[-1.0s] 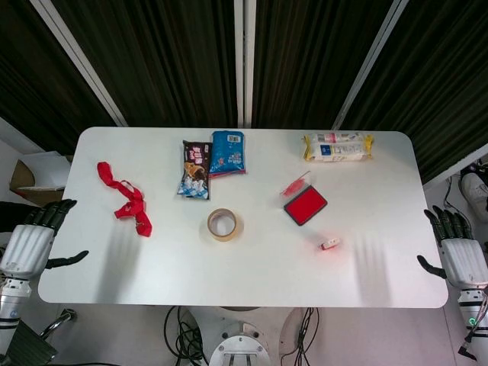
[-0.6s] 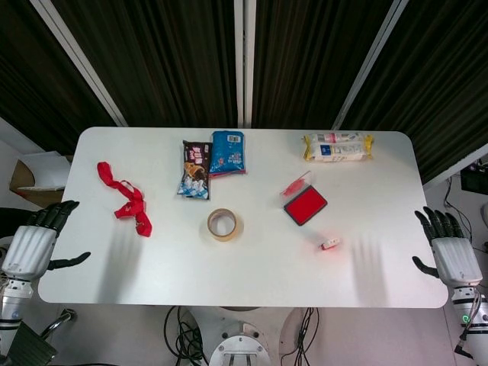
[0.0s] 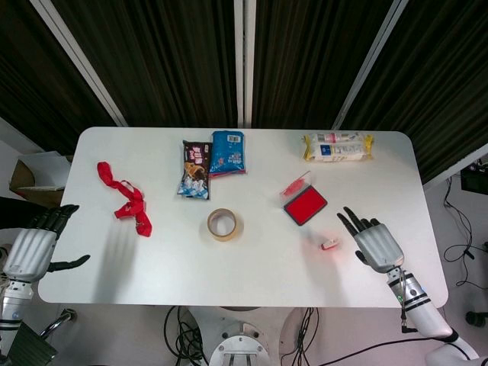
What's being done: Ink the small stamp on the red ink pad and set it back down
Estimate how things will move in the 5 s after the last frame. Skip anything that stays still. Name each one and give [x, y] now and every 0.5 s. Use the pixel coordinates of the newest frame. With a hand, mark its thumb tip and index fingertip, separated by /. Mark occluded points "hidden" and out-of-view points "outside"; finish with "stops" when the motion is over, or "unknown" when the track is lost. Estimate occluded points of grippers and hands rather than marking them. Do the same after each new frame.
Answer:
small white and red stamp: [329, 244] [329, 244] [329, 244] [329, 244] [329, 244] [329, 240] [326, 227] [318, 208] [311, 204] [310, 204] [319, 214]
right robot hand: [356, 252]/[338, 213] [339, 251]/[322, 222] [332, 249]/[321, 229] [331, 247]/[323, 233] [330, 247]/[324, 236] [328, 243]/[324, 234] [327, 232]/[323, 223] [316, 214]/[311, 203] [308, 210]/[303, 197] [307, 209]/[302, 197] [317, 219]/[313, 208]

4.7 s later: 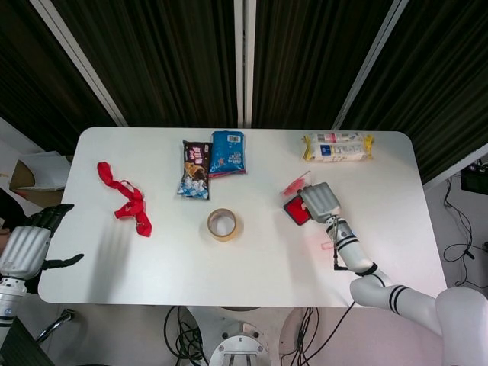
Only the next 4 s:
small white and red stamp: [310, 203] [326, 222] [334, 236] [331, 242] stops
right robot hand: [307, 207]/[302, 197] [323, 226]/[321, 216] [332, 240]/[330, 231] [329, 246]/[328, 237] [328, 247]/[326, 239] [328, 247]/[325, 237] [329, 246]/[323, 234] [333, 249]/[325, 233] [390, 246]/[395, 209]

